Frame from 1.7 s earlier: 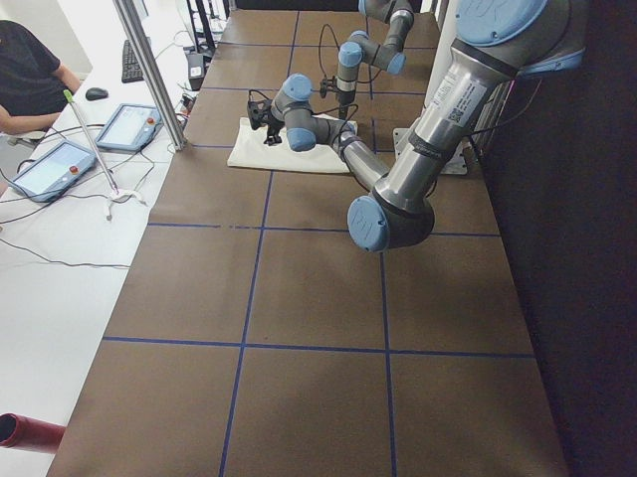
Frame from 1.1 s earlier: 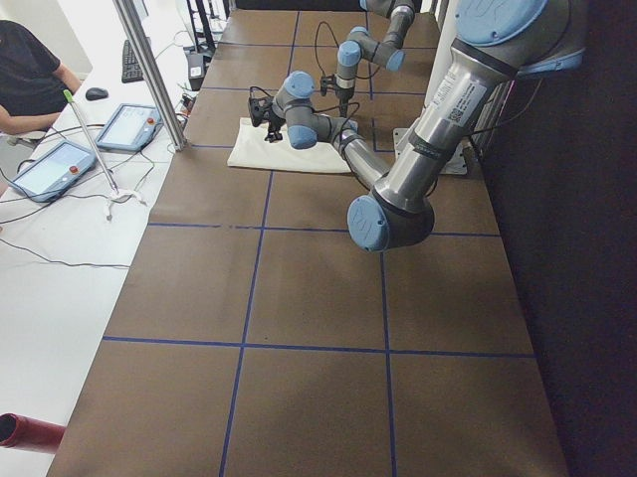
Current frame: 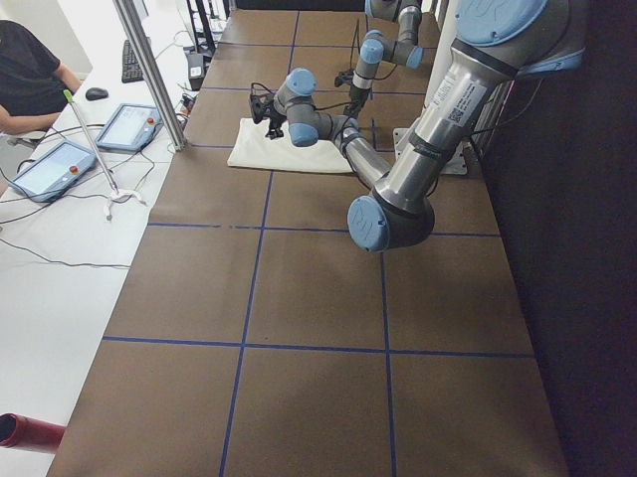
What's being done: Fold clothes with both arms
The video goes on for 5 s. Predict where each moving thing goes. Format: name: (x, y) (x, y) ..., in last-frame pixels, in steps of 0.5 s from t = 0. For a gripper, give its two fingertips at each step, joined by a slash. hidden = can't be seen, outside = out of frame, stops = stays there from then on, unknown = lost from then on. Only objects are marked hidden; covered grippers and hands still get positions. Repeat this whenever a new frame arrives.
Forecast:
robot's left gripper: (267, 136)/(263, 120) (267, 136)/(264, 120) (268, 136)/(264, 120) (268, 136)/(264, 120) (270, 135)/(266, 119) (307, 136)/(303, 119) (338, 148)/(331, 127) (350, 162)/(342, 145) (352, 167)/(345, 153) (358, 171)/(352, 159) (358, 173)/(353, 163)

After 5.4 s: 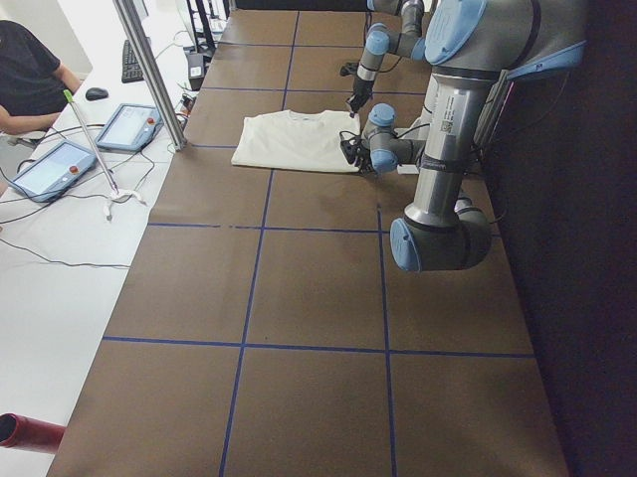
cream shirt: (298, 142) (304, 142) (310, 142) (307, 143) (302, 143) (298, 144) (293, 145) (290, 144) (288, 144) stops
robot's left gripper: (360, 172)/(356, 165) (362, 161)/(362, 161) (374, 151)/(374, 151) (373, 139)/(373, 139) (340, 136)/(340, 135) (311, 139)/(311, 138) (294, 143)/(294, 143) (284, 149)/(284, 149) (271, 150)/(271, 149) (264, 143)/(263, 141) (263, 144)/(262, 140)
robot's right gripper: (352, 117)/(352, 117) (353, 116)/(353, 116) (360, 112)/(360, 112) (360, 107)/(361, 107) (340, 100)/(340, 100) (316, 99)/(316, 99) (302, 106)/(302, 105) (293, 113)/(294, 113) (285, 117)/(286, 116) (281, 115)/(281, 115) (279, 114)/(279, 114)

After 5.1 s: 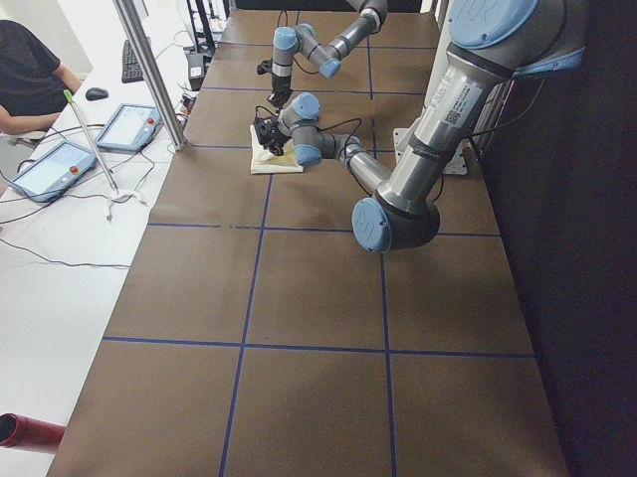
robot's left gripper: (265, 148)/(265, 147) (278, 160)/(278, 160) (294, 159)/(294, 159) (314, 156)/(314, 156) (328, 156)/(328, 156) (312, 139)/(312, 139) (303, 141)/(303, 141) (306, 157)/(306, 157) (307, 163)/(307, 163) (308, 161)/(308, 161) (314, 178)/(314, 178)
robot's right gripper: (279, 114)/(279, 114) (278, 114)/(279, 113) (278, 114)/(278, 113) (278, 114)/(278, 114) (276, 114)/(278, 113) (260, 105)/(271, 99) (259, 102)/(272, 94) (259, 102)/(272, 94) (260, 103)/(273, 95) (266, 100)/(279, 92) (281, 76)/(291, 69)

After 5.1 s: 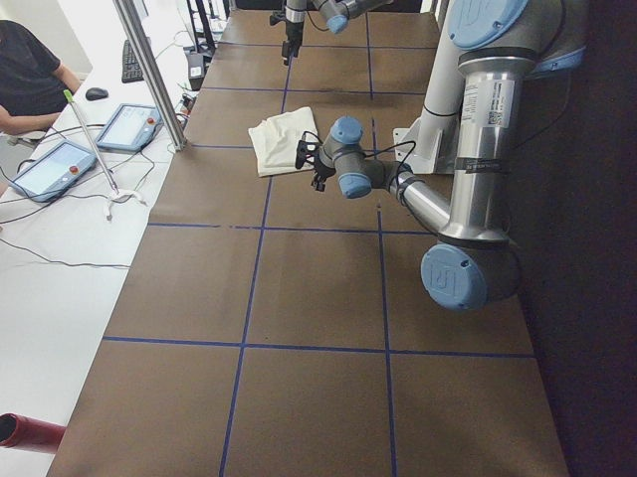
robot's left gripper: (313, 184)/(313, 184) (292, 214)/(292, 214) (273, 264)/(278, 250) (289, 291)/(297, 258) (282, 306)/(289, 273) (275, 321)/(284, 287) (284, 322)/(290, 287) (289, 324)/(294, 289) stops
robot's right gripper: (286, 65)/(295, 58) (303, 22)/(305, 14) (310, 1)/outside (313, 0)/outside (314, 1)/outside (316, 3)/outside stops

